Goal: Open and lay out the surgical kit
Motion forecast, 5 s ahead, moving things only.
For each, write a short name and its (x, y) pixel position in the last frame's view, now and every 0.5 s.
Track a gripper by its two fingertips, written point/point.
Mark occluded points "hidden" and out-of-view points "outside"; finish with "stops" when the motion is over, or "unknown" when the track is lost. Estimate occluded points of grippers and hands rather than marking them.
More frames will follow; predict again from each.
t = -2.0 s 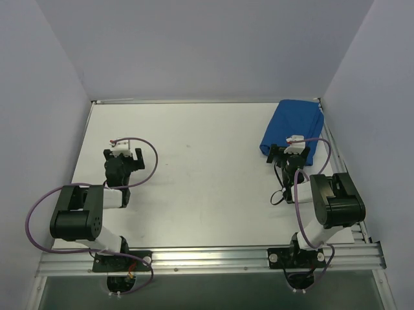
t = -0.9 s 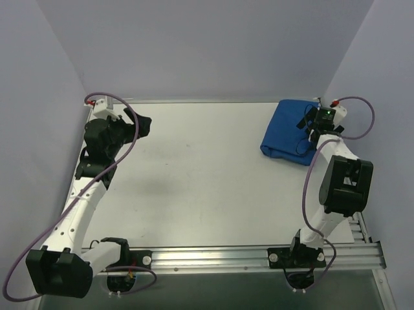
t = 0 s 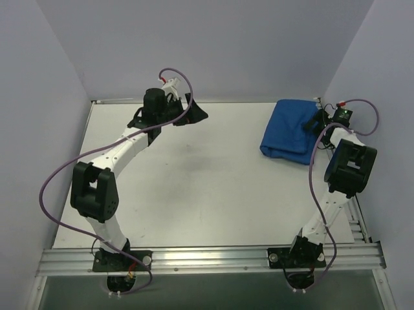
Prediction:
blue surgical drape: (291, 130) (272, 128) (226, 137) (215, 141) (203, 145) (199, 146) (199, 146) (199, 146) (200, 146) (200, 145) (197, 144)
left gripper: (188, 94)/(208, 116) (185, 97)/(204, 119) (165, 96)/(184, 118) (168, 110)/(181, 126) (172, 125)/(179, 134) (182, 127)/(185, 139) (196, 120)/(197, 141) (214, 126)/(210, 152) (217, 139)/(213, 158) (220, 150)/(215, 163) (203, 151)/(199, 159)
right gripper: (303, 127)/(313, 134) (283, 123)/(290, 128) (238, 128)/(246, 134) (229, 133)/(240, 141) (220, 138)/(233, 147) (222, 139)/(237, 148) (233, 137)/(250, 145) (256, 134)/(273, 143) (256, 139)/(273, 148) (255, 145)/(272, 153) (250, 149)/(268, 156)

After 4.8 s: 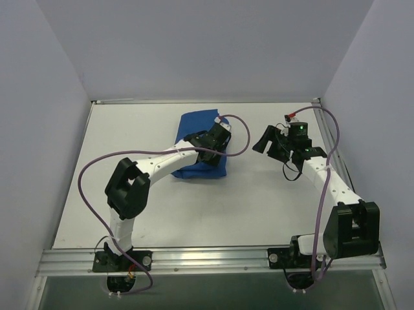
blue surgical drape: (201, 145) (190, 142) (180, 144) (177, 147) (177, 147) (177, 147) (177, 147) (178, 146) (182, 145) (193, 143) (200, 147)
left gripper: (222, 156)/(217, 166) (165, 140)/(164, 146) (127, 126)/(136, 141) (128, 135)/(147, 156) (142, 146)/(164, 164) (146, 150)/(168, 167) (146, 154)/(168, 170) (167, 144)/(177, 153) (204, 132)/(206, 135) (245, 123)/(249, 130) (211, 108)/(222, 121)
right gripper: (253, 149)/(270, 156) (245, 151)/(263, 157) (234, 151)/(251, 156) (228, 150)/(245, 154) (230, 148)/(247, 152) (232, 148)/(249, 152) (232, 150)/(249, 153) (238, 147)/(255, 152) (260, 139)/(275, 145) (293, 126)/(306, 136) (281, 129)/(295, 139)

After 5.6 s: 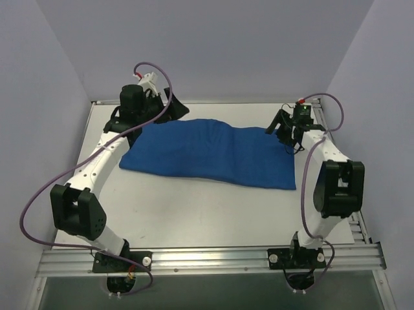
blue surgical drape: (209, 152) (209, 152) (209, 152) (209, 152) (212, 148) (214, 145) stops
left gripper: (168, 88)/(189, 111) (155, 112)/(165, 122) (152, 124)/(156, 128) (153, 125)/(156, 129) (154, 120)/(156, 123) (155, 115)/(158, 118) (158, 113)/(160, 117) (155, 113)/(161, 109) (161, 103)/(167, 98) (168, 98)/(174, 92) (168, 98)/(173, 92)
right gripper: (266, 132)/(281, 141) (268, 132)/(278, 138) (267, 136)/(275, 140) (267, 137)/(274, 140) (270, 132)/(277, 136) (273, 129)/(278, 132) (275, 130)/(281, 134) (277, 129)/(285, 134) (276, 123)/(286, 129) (276, 121)/(288, 126) (280, 124)/(290, 129)

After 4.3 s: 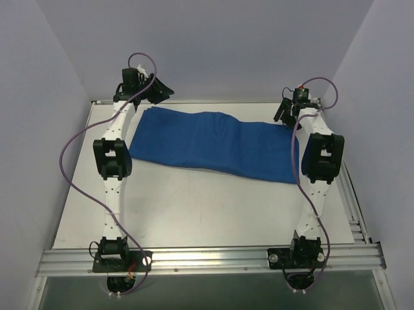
left gripper: (168, 98)/(174, 92) (168, 98)/(174, 92) (168, 98)/(174, 92) (169, 99)/(174, 94) (169, 99)/(174, 94) (168, 101)/(173, 96) (168, 102)/(173, 97) (168, 103)/(173, 98) (168, 104)/(173, 99) (168, 107)/(173, 102) (168, 108)/(173, 103)
right gripper: (274, 119)/(287, 125) (279, 123)/(289, 128) (281, 125)/(290, 130) (280, 125)/(289, 129) (285, 127)/(289, 129) (279, 126)/(283, 129) (275, 136)/(279, 138) (270, 147)/(275, 149) (271, 150)/(277, 152) (279, 137)/(283, 139) (280, 133)/(286, 135)

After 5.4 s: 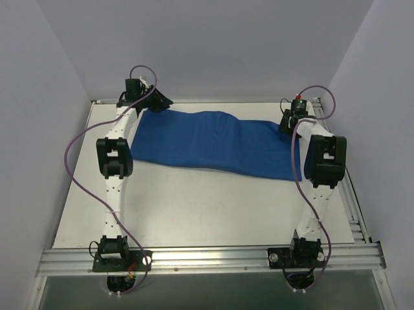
blue surgical drape: (216, 144) (216, 144) (216, 144) (215, 144) (214, 145) (215, 148) (219, 155) stops
left gripper: (168, 108)/(173, 103) (168, 108)/(173, 103) (168, 108)/(173, 103) (165, 109)/(170, 104) (159, 103)/(165, 97) (158, 105)/(165, 99) (163, 109)/(173, 102) (171, 116)/(183, 109) (178, 114)/(191, 108) (181, 116)/(192, 111) (179, 118)/(187, 111)
right gripper: (279, 131)/(286, 134) (279, 127)/(288, 131) (283, 128)/(287, 131) (273, 133)/(277, 136) (266, 150)/(270, 154) (262, 177)/(266, 179) (258, 199)/(262, 201) (263, 198)/(267, 199) (263, 197)/(268, 198) stops

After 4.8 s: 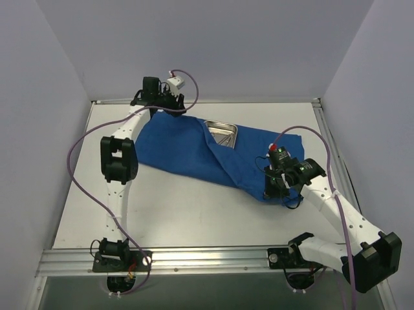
blue surgical drape: (220, 156) (220, 156) (219, 155) (219, 155) (219, 155) (218, 153) (222, 160) (218, 168) (213, 178) (208, 188) (207, 190)
left gripper: (178, 116)/(186, 111) (185, 121)/(191, 112) (195, 125)/(198, 112) (197, 125)/(200, 116) (196, 122)/(199, 119) (190, 116)/(193, 114) (173, 156)/(177, 153) (162, 184)/(166, 181) (161, 190)/(166, 187) (166, 145)/(172, 141) (161, 121)/(167, 117)
right gripper: (265, 196)/(269, 198) (265, 194)/(270, 196) (266, 192)/(271, 194) (267, 191)/(271, 193) (266, 190)/(271, 192) (265, 186)/(269, 189) (267, 197)/(272, 200) (271, 215)/(276, 217) (270, 215)/(275, 217) (268, 171)/(273, 173) (274, 154)/(280, 157)

